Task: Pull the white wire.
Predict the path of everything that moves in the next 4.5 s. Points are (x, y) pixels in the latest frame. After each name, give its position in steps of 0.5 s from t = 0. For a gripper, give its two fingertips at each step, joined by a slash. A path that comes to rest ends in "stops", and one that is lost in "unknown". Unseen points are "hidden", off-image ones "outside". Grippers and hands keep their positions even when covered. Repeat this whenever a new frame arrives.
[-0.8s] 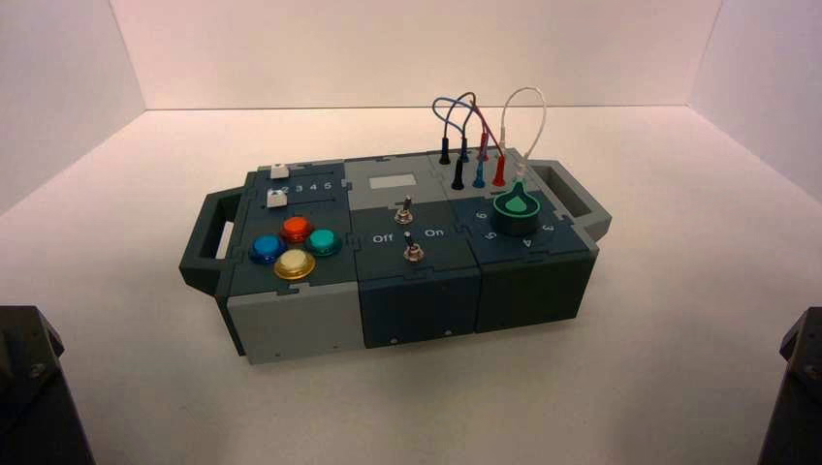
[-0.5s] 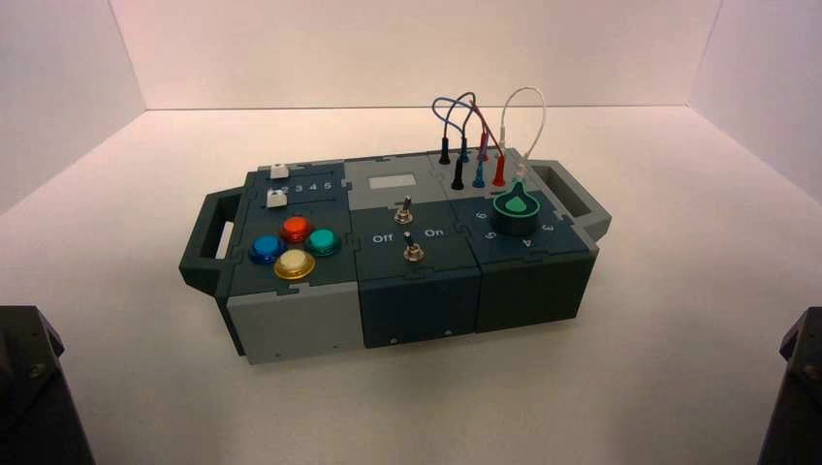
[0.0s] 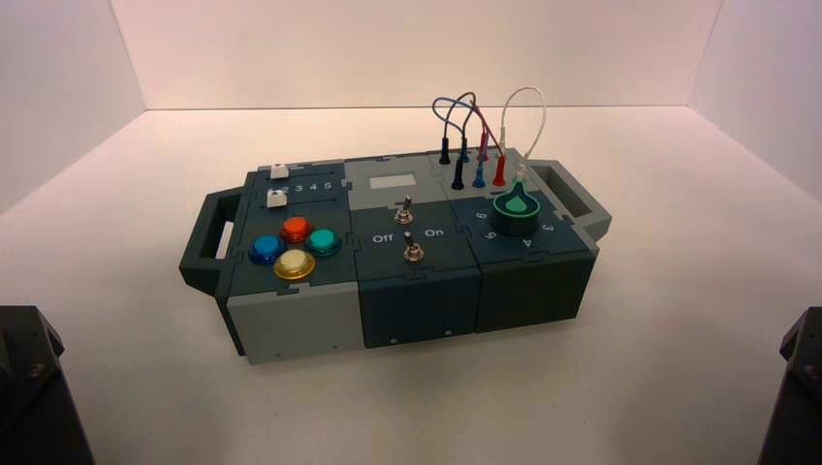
robot's left gripper: outside outside (316, 66)/(317, 66) (364, 88)/(364, 88) (372, 95)/(372, 95) stops
robot's right gripper: outside outside (632, 67)/(662, 72) (550, 97)/(620, 109) (512, 129)/(581, 139) (497, 143)/(563, 151) (498, 158)/(542, 163) (521, 158)/(529, 158) (522, 131)/(530, 132) (507, 135)/(517, 135)

